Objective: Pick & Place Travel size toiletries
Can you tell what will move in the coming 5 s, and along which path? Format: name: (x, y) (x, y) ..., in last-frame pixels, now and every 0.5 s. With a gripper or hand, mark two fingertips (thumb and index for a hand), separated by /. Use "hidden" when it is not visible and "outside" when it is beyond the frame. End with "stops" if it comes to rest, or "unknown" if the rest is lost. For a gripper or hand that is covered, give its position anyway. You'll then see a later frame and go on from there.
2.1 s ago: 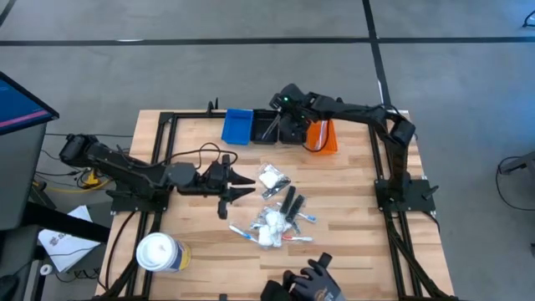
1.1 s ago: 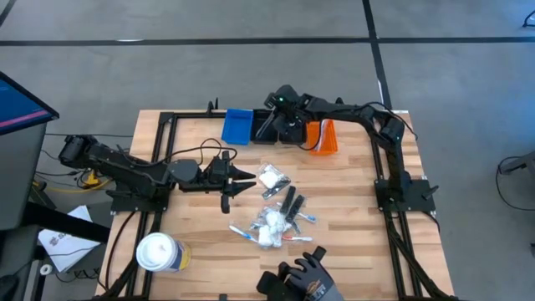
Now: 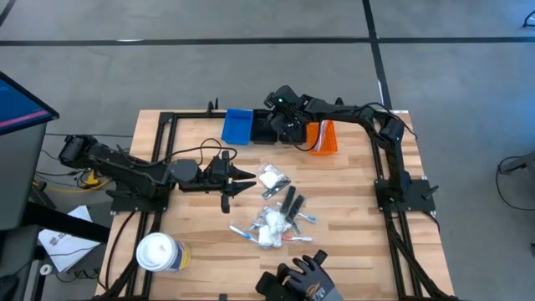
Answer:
gloved hand on the right: (283, 273)/(293, 260) (284, 270)/(295, 259) (287, 276)/(297, 265) (289, 281)/(299, 272) (292, 283)/(301, 273) outside outside outside outside outside outside

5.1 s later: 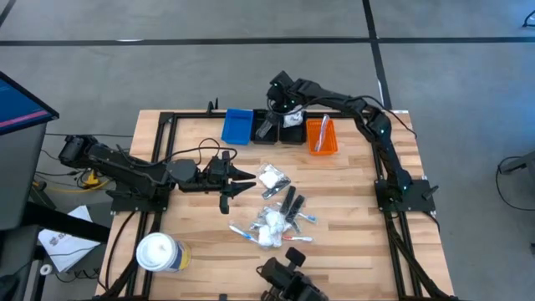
robot's left gripper: (256, 177)/(257, 183) (256, 177)/(257, 183) (256, 177)/(256, 183) (256, 179)/(256, 185) (256, 180)/(256, 186) (259, 179)/(260, 185) (272, 181)/(272, 187) (276, 185)/(277, 190) (291, 195)/(292, 201) (291, 206)/(293, 211) (285, 214)/(286, 216)
robot's right gripper: (274, 110)/(274, 110) (275, 115)/(275, 115) (269, 112)/(269, 112) (264, 111)/(264, 111) (285, 131)/(285, 131) (314, 174)/(314, 174) (316, 196)/(316, 196) (316, 187)/(316, 187) (318, 199)/(318, 199) (321, 203)/(321, 203) (319, 198)/(319, 198)

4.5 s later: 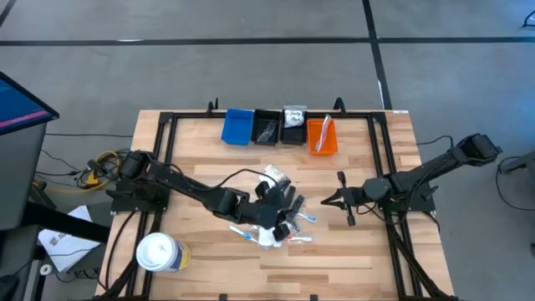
black comb in clear wrapper: (288, 200) (288, 200) (288, 200) (288, 200) (283, 196) (271, 192) (265, 191) (265, 191) (268, 187) stops
black comb in clear wrapper: (295, 208) (295, 208) (295, 208) (295, 208) (296, 206) (289, 200) (284, 196) (285, 195) (288, 188) stops
bag of cotton swabs: (269, 176) (269, 176) (269, 176) (269, 176) (269, 176) (263, 171) (258, 167) stops
bag of cotton swabs: hidden hidden hidden (275, 220) (273, 220) hidden hidden hidden (260, 205) stops
bag of cotton swabs: (269, 237) (269, 237) (269, 237) (269, 237) (269, 237) (264, 238) (262, 239) (262, 237) hidden hidden (266, 225)
blue and white toothbrush: (297, 212) (297, 212) (297, 212) (297, 212) (295, 211) (287, 208) (282, 206) (282, 206) (282, 199) stops
bagged metal nail clipper: (258, 226) hidden hidden (258, 226) (257, 226) (250, 228) (246, 230) hidden hidden hidden hidden
bagged metal nail clipper: (295, 227) (295, 227) (295, 227) (295, 227) (295, 227) (294, 225) (293, 224) (293, 223) (293, 216) stops
robot's left gripper: (291, 206)/(293, 211) (285, 214)/(286, 216) (295, 213)/(297, 218) (289, 209)/(292, 213) (282, 211)/(285, 215) (265, 203)/(268, 207) (276, 215)/(278, 219) (270, 223)/(272, 227) (260, 212)/(263, 216) (260, 217)/(263, 221) (245, 215)/(248, 218)
robot's right gripper: (321, 203)/(321, 203) (319, 198)/(319, 198) (320, 198)/(320, 198) (320, 198)/(320, 198) (319, 194)/(319, 194) (319, 192)/(319, 192) (320, 184)/(320, 184) stops

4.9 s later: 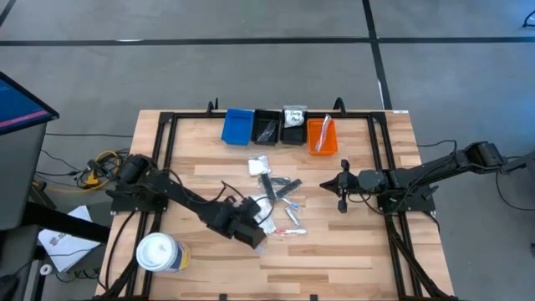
black comb in clear wrapper: (268, 187) (269, 187) (270, 187) (270, 187) (270, 187) (270, 187) (274, 184) (284, 173) stops
black comb in clear wrapper: (288, 188) (289, 188) (289, 188) (289, 188) (289, 188) (289, 188) (293, 186) (303, 181) stops
bag of cotton swabs: (262, 206) (265, 206) (268, 206) (268, 206) (267, 206) (268, 206) (271, 203) (275, 194) stops
bag of cotton swabs: (265, 225) (270, 225) (276, 225) stops
blue and white toothbrush: (282, 199) (282, 199) (282, 198) (282, 198) (282, 198) (282, 198) (286, 196) (298, 191) stops
robot's left gripper: (251, 215)/(254, 219) (266, 222)/(267, 223) (261, 216)/(261, 216) (256, 208)/(256, 208) (250, 216)/(250, 216) (256, 206)/(257, 211) (254, 207)/(256, 213) (262, 188)/(265, 194) (262, 182)/(266, 187) (249, 186)/(252, 191) (249, 177)/(253, 186)
robot's right gripper: (320, 185)/(320, 185) (319, 185)/(319, 185) (321, 186)/(321, 186) (324, 189)/(324, 189) (330, 192)/(330, 192) (330, 195)/(330, 195) (330, 196)/(330, 196) (330, 196)/(330, 196) (330, 195)/(330, 195) (328, 189)/(328, 189) (325, 191)/(325, 191)

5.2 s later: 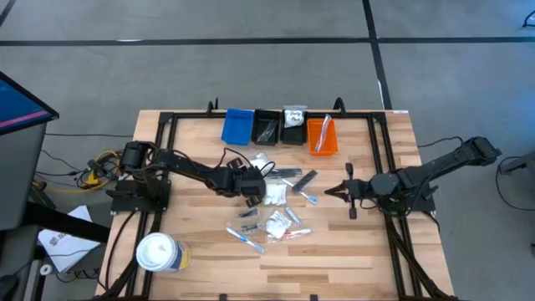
bagged metal nail clipper: (247, 214) (247, 214) hidden (247, 214) (247, 214) (247, 214) (247, 214) hidden hidden hidden (250, 118)
robot's left gripper: (250, 175)/(254, 183) (257, 171)/(261, 180) (255, 214)/(257, 221) (246, 204)/(250, 213) (248, 200)/(250, 211) (248, 206)/(249, 217) (248, 203)/(249, 212) (250, 201)/(250, 203) (252, 193)/(252, 193) (247, 155)/(247, 155) (242, 108)/(242, 108)
robot's right gripper: (325, 192)/(325, 192) (323, 193)/(323, 193) (323, 194)/(323, 194) (322, 191)/(322, 191) (314, 167)/(314, 167) (304, 161)/(304, 161) (304, 161)/(304, 161) (304, 163)/(304, 163) (305, 164)/(305, 164) (305, 164)/(305, 164) (303, 171)/(303, 171)

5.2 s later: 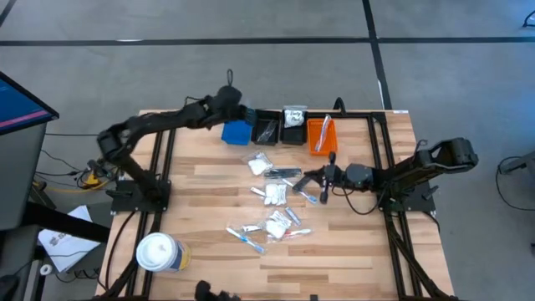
bagged metal nail clipper: (250, 118) (248, 122) (247, 125) hidden hidden hidden hidden (234, 127) stops
robot's left gripper: (247, 110)/(247, 110) (241, 115)/(241, 115) (239, 118)/(239, 118) (239, 119)/(244, 122) (259, 125)/(259, 125) (269, 145)/(269, 145) (276, 180)/(276, 180) (266, 221)/(266, 221) (263, 225)/(263, 225) (269, 213)/(269, 213) (261, 249)/(261, 249)
robot's right gripper: (304, 173)/(304, 173) (304, 177)/(304, 177) (304, 178)/(304, 178) (304, 177)/(304, 177) (304, 162)/(304, 162) (305, 141)/(305, 141) (300, 167)/(300, 167) (303, 202)/(303, 202) (313, 220)/(313, 220) (339, 238)/(339, 238) (332, 234)/(332, 234)

